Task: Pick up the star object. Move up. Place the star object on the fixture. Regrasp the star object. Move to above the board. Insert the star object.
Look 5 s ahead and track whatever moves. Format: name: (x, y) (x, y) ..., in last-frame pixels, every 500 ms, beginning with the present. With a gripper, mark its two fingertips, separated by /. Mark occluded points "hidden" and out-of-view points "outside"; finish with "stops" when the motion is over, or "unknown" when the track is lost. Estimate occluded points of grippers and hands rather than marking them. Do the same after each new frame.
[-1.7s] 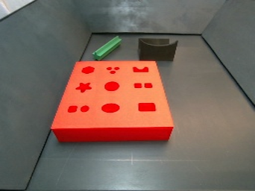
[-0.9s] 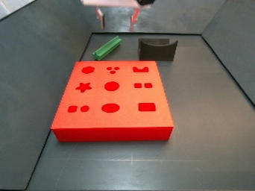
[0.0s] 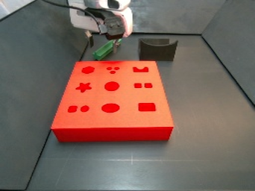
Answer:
green star peg: (107, 48) (108, 48) (109, 48) (109, 48) (108, 44) (108, 35) (109, 25) (111, 15) (113, 6) (119, 1) (131, 2)
gripper: (114, 52)/(94, 48) (111, 56)/(99, 54) (110, 56)/(101, 54) (111, 55)/(102, 54) (110, 52)/(101, 50) (109, 41)/(100, 39) (109, 29)/(99, 28) (108, 11)/(97, 10) (115, 2)/(103, 3) (127, 1)/(115, 2) (139, 1)/(127, 3)

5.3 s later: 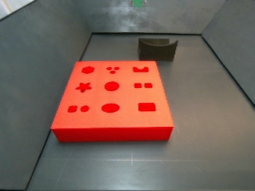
green star peg: (138, 2) (150, 4) (158, 8) (158, 11) (159, 18) (157, 32) (157, 43) stops
gripper: (146, 3)/(133, 5) (158, 7)/(144, 9) (168, 8)/(155, 9) (171, 8)/(158, 8) (170, 11)/(157, 10) (167, 32)/(155, 31) (173, 41)/(147, 40) (178, 22)/(150, 21) (185, 3)/(154, 2) outside outside

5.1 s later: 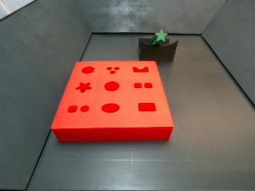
green star peg: (157, 43) (157, 43) (157, 43) (157, 43) (157, 43) (157, 43) (157, 43) (157, 43) hidden (154, 19) (150, 3)
gripper: outside outside outside outside outside outside (177, 21)/(150, 21) (174, 39)/(149, 39) (165, 43)/(154, 43) (161, 26)/(150, 26) (160, 4)/(147, 4)

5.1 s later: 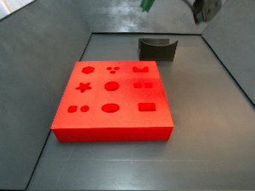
green star peg: (150, 0) (143, 0) (134, 0) (127, 0) (119, 5) (94, 29) (77, 50) (79, 55) (78, 57) (78, 58) (80, 59)
gripper: outside outside outside outside outside (103, 17)/(80, 13) (85, 44)/(64, 40) (86, 50)/(68, 46) (85, 54)/(67, 49) (84, 56)/(66, 51) (84, 57)/(69, 50)

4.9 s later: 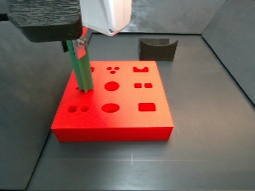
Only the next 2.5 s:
green star peg: (80, 59) (81, 59) (82, 59) (82, 63) (82, 69) (81, 73)
red shape board: (113, 98) (115, 98) (118, 98) (118, 99) (117, 100) (116, 100)
gripper: (84, 57)/(68, 50) (79, 57)/(64, 50) (86, 56)/(73, 49) (83, 59)/(71, 51) (83, 69)/(72, 63) (86, 74)/(75, 68)

